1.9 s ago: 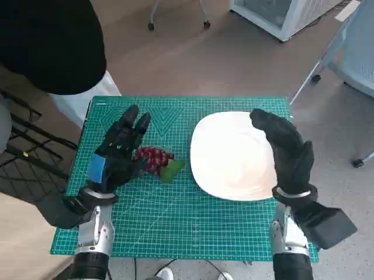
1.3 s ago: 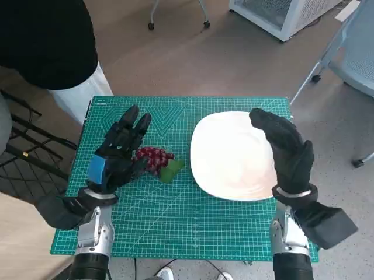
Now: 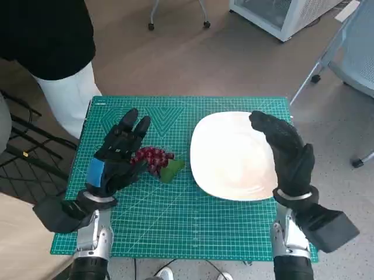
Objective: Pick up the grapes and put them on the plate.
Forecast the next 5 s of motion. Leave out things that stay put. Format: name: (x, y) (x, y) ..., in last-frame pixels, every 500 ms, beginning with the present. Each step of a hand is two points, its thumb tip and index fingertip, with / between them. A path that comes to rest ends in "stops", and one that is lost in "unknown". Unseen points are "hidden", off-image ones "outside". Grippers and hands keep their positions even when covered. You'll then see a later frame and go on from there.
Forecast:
left black-gloved robot hand: (144, 162)/(148, 118) (151, 167)/(144, 113) (151, 176)/(151, 120) (153, 180)/(157, 124) (156, 178)/(160, 125) (159, 175)/(162, 127) (159, 175)/(161, 129) (156, 173)/(158, 131) (155, 171)/(157, 133) (156, 169)/(159, 134) (157, 166)/(161, 135)

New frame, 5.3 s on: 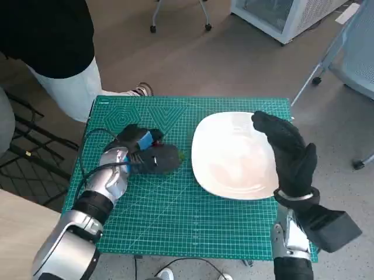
red grape bunch with green leaf: (154, 157) (155, 156) (155, 156) (155, 156) (153, 156) (152, 156) (149, 154) (147, 150) (160, 147) (181, 142) (222, 132)
left black-gloved robot hand: (158, 164)/(162, 135) (159, 162)/(164, 140) (159, 162)/(163, 140) (159, 162)/(163, 141) (158, 163)/(162, 140) (156, 164)/(162, 139) (154, 163)/(161, 134) (151, 164)/(161, 128) (163, 161)/(174, 124) (185, 155)/(195, 118) (225, 144)/(238, 108)
right black-gloved robot hand: (312, 145)/(257, 114) (313, 144)/(257, 113) (312, 144)/(257, 113) (312, 144)/(257, 113) (312, 143)/(257, 112) (312, 143)/(257, 112) (313, 142)/(257, 111) (313, 141)/(258, 110) (314, 140)/(258, 109) (317, 140)/(261, 108) (330, 142)/(272, 107)

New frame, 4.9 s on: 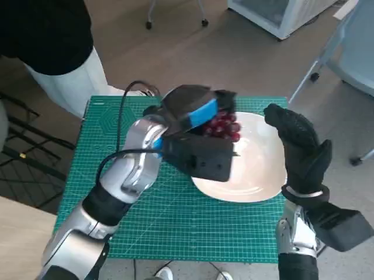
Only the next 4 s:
red grape bunch with green leaf: (217, 132) (241, 134) (242, 138) (242, 142) (240, 148) (238, 155) (235, 161) stops
left black-gloved robot hand: (220, 144)/(233, 107) (243, 146)/(258, 113) (247, 148)/(262, 114) (251, 150)/(266, 115) (237, 145)/(248, 108) (210, 135)/(215, 98) (184, 126)/(183, 87) (155, 134)/(155, 93) (150, 148)/(153, 106)
right black-gloved robot hand: (328, 141)/(270, 107) (338, 148)/(281, 110) (338, 149)/(282, 111) (339, 151)/(284, 112) (338, 151)/(282, 112) (336, 151)/(279, 112) (333, 151)/(276, 111) (330, 150)/(272, 111) (323, 149)/(266, 112)

